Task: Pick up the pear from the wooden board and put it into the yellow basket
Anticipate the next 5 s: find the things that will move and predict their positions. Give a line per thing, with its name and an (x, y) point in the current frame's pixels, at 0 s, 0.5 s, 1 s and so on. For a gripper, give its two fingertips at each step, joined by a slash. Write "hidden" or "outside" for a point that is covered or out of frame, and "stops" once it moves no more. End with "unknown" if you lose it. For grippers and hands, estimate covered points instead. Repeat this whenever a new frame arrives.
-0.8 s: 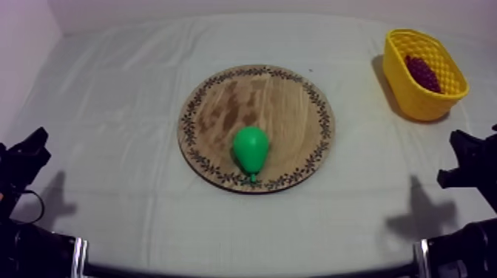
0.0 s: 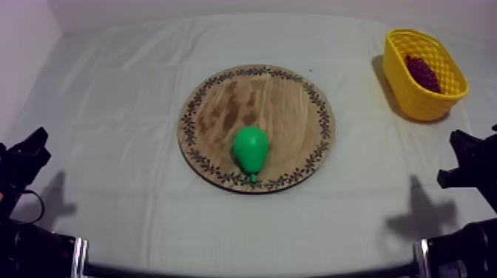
robot's right gripper: (457, 138)/(457, 138) (457, 138)/(457, 138) (458, 138)/(458, 138) (459, 125)/(459, 125) (451, 72)/(451, 72) (387, 24)/(388, 23) (316, 23)/(317, 22) (272, 72)/(273, 72) (255, 98)/(261, 96) (225, 105)/(284, 81) (239, 122)/(295, 99)

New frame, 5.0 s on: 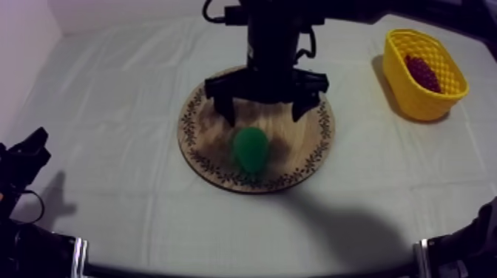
green pear: (252, 151) (252, 151) (252, 151) (262, 134) (320, 44) (397, 15) (439, 30) hidden hidden hidden hidden
robot's right gripper: (239, 122)/(295, 99) (235, 147)/(285, 122) (235, 155)/(279, 132) (245, 136)/(276, 119) (299, 40)/(331, 28) outside (423, 33)/(448, 29) (413, 61)/(448, 55) (427, 37)/(460, 33) (442, 59)/(470, 53) (443, 128)/(462, 121)

